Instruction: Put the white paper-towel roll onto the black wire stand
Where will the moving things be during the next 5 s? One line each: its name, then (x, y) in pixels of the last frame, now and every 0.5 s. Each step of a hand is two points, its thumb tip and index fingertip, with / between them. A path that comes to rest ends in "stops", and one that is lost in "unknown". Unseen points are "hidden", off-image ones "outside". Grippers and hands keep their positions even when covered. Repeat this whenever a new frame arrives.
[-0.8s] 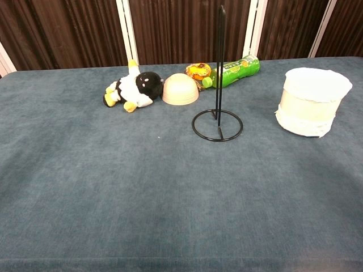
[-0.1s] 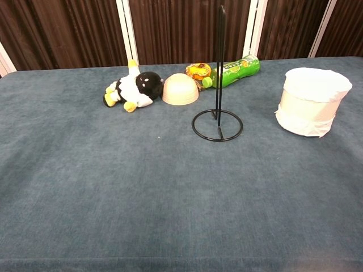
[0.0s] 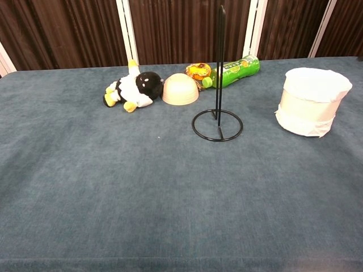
white paper-towel roll: (311, 102) (311, 102) (311, 102) (310, 79) (305, 11) (265, 3) (239, 0) (236, 0) (237, 1) (222, 81) (218, 104)
five-fingered robot hand: outside outside (328, 104)/(310, 63) (320, 83)/(308, 43) (323, 3)/(315, 0) outside outside outside outside outside outside

